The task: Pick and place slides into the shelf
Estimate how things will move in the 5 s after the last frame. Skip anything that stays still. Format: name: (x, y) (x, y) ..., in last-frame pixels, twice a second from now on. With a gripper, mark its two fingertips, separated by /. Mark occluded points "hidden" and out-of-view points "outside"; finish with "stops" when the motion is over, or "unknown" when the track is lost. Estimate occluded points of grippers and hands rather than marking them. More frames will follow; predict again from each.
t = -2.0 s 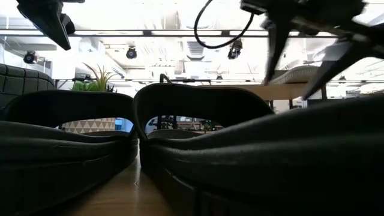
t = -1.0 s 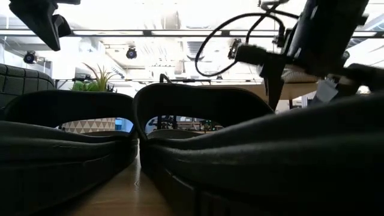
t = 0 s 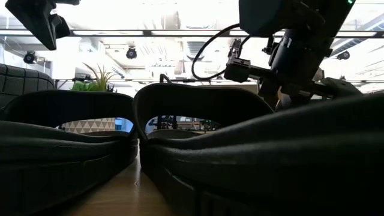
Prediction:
white slide sandal: (297, 99) (293, 56) (276, 26) (248, 45) (242, 73) (252, 76) (254, 76) (256, 76) stops
robot's left gripper: (54, 49)/(54, 49) (53, 49)/(53, 49) (60, 49)/(60, 49) (62, 50)/(62, 49) (62, 50)/(62, 50) (62, 50)/(62, 49) (62, 50)/(62, 50) (62, 50)/(62, 49) (62, 50)/(62, 50) (62, 50)/(62, 50) (57, 49)/(57, 49)
robot's right gripper: (265, 126)/(265, 126) (245, 82)/(246, 82) (240, 15)/(240, 15) (228, 52)/(228, 52) (226, 75)/(226, 75) (231, 79)/(231, 79) (240, 75)/(240, 75) (238, 76)/(244, 77) (236, 78)/(247, 79) (234, 41)/(246, 48) (217, 22)/(234, 43)

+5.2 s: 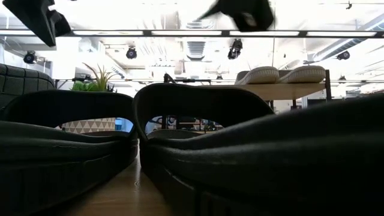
dark gray slide sandal: (23, 87) (23, 87) (23, 87) (23, 86) (23, 85) (25, 78) (31, 66) (41, 92) (50, 92) (69, 104) (73, 80)
black slide sandal: (66, 147) (66, 147) (66, 147) (66, 147) (66, 147) (69, 149) (75, 154) stops
black slide sandal: (261, 151) (261, 151) (261, 151) (261, 151) (261, 151) (264, 151) (270, 152) stops
robot's left gripper: (52, 44)/(52, 44) (29, 24)/(29, 24) (3, 9)/(2, 8) outside outside outside outside outside outside outside outside
robot's right gripper: outside/(187, 18) (179, 4)/(211, 28) outside/(127, 5) outside outside outside (38, 51)/(50, 70) (58, 63)/(64, 77) (71, 88)/(77, 101) (80, 105)/(83, 112) (81, 95)/(81, 95)

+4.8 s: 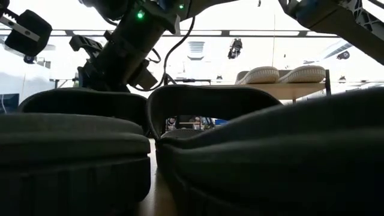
dark gray slide sandal: (81, 111) (90, 43) (194, 18) (214, 32) (211, 49) (204, 52) (203, 52) (204, 54) (206, 58) (209, 63) (215, 69)
robot's right gripper: (87, 108)/(88, 108) (102, 21)/(102, 21) (196, 9)/(196, 9) (209, 36)/(210, 36) (202, 40)/(203, 41) (201, 43)/(202, 43) (201, 44)/(202, 45) (203, 46)/(203, 46) (203, 46)/(203, 46) (208, 55)/(208, 55) (215, 63)/(215, 63)

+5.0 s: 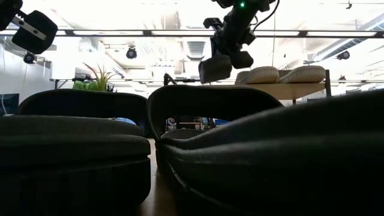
dark gray slide sandal: (215, 69) (220, 72) (221, 72) (222, 70) (222, 70) (217, 75) (221, 77) stops
robot's right gripper: (215, 63)/(215, 63) (220, 67)/(221, 68) (220, 67)/(222, 69) (213, 52)/(217, 57) (216, 60)/(220, 65) (210, 68)/(215, 73) (216, 71)/(221, 76) (212, 45)/(217, 51) outside/(148, 3) (166, 23)/(173, 30) (223, 48)/(228, 51)

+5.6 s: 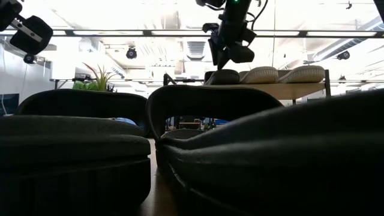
dark gray slide sandal: (222, 77) (222, 77) (221, 78) (216, 77) (207, 73) (198, 69) (231, 105) (228, 125) (231, 127) (228, 127) (225, 127)
robot's left gripper: outside (1, 8)/(1, 8) (2, 7)/(2, 7) (2, 7)/(1, 7) (2, 8)/(1, 7) (0, 6)/(0, 6) outside outside outside (2, 8)/(2, 7) (3, 8)/(3, 8)
robot's right gripper: (216, 65)/(219, 69) (220, 72)/(223, 76) (216, 77)/(217, 79) (206, 59)/(206, 59) (192, 21)/(192, 21) (179, 59)/(179, 59) (213, 102)/(214, 102) (209, 113)/(214, 117) (220, 96)/(240, 105) (201, 104)/(217, 111) (188, 130)/(189, 130)

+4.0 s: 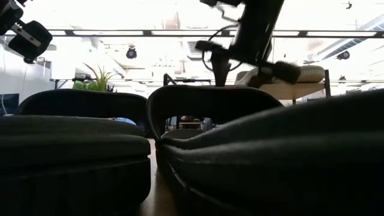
dark gray slide sandal: (231, 127) (228, 127) (225, 127) (223, 127) (225, 127) hidden hidden hidden hidden hidden hidden
robot's left gripper: outside (2, 8)/(2, 7) (3, 8)/(3, 8) (3, 8)/(3, 8) (3, 9)/(3, 9) (3, 9)/(3, 8) outside outside outside outside outside
robot's right gripper: (220, 96)/(240, 105) (201, 104)/(217, 111) (188, 130)/(189, 130) (210, 127)/(211, 127) (214, 111)/(214, 111) (98, 29)/(107, 37) outside outside outside outside outside

